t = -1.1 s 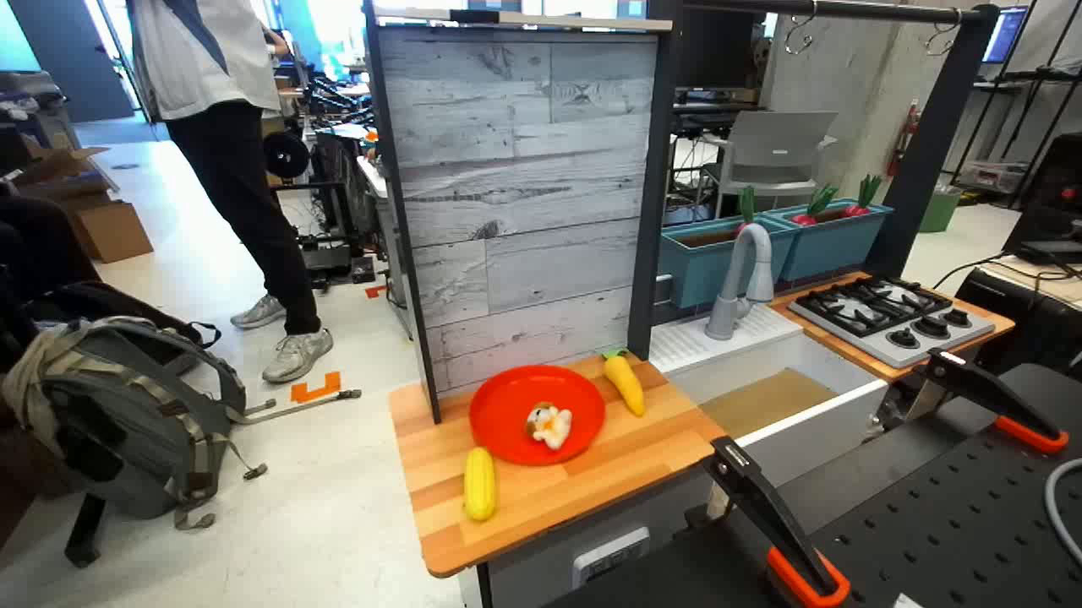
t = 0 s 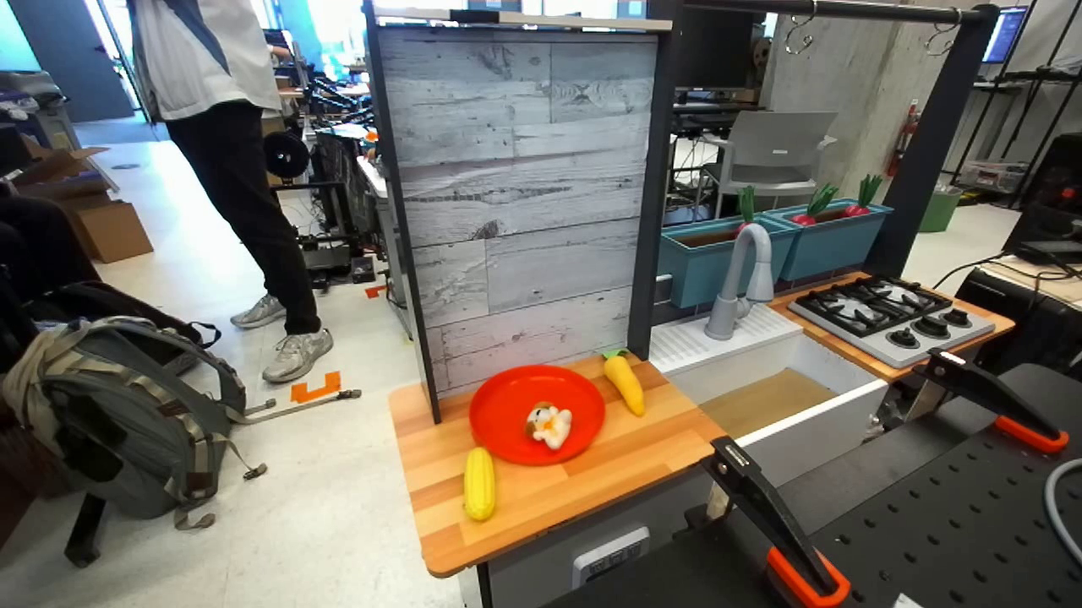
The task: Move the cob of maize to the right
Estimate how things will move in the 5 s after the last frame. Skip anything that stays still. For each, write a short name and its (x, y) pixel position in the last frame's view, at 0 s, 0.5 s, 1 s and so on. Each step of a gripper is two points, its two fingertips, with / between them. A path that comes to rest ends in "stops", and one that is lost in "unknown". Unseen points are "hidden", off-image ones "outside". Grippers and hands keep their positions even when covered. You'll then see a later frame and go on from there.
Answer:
gripper: outside outside (692, 16)/(591, 14) (621, 164)/(530, 160) (593, 284)/(507, 286) (606, 392)/(524, 404) (594, 436)/(511, 456) (555, 444)/(475, 473) (524, 454)/(448, 488) (518, 464)/(445, 498) (498, 479)/(460, 497)

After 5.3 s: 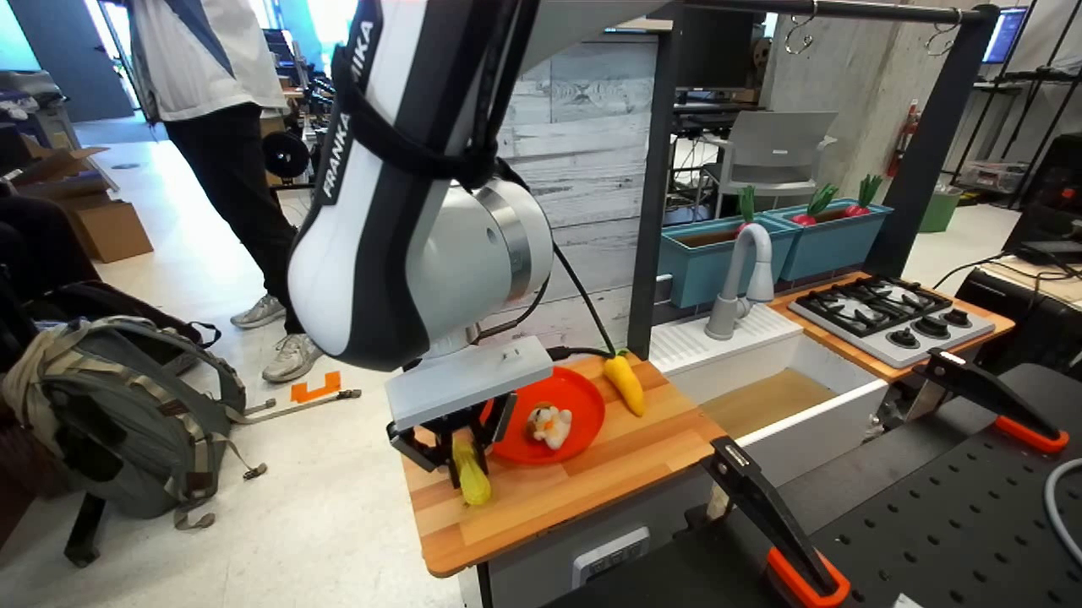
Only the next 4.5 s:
yellow corn cob: (470, 471) (477, 433) (543, 395) (641, 374) (663, 389) (685, 404) (683, 415) (681, 422) stops
gripper: (482, 469)/(458, 480) (487, 433)/(464, 443) (552, 396)/(529, 401) (652, 380)/(630, 377) (695, 388)/(673, 381) (694, 413)/(673, 407) (689, 427)/(668, 421) (690, 430)/(670, 424) (706, 423)/(656, 408) (709, 415)/(644, 396)

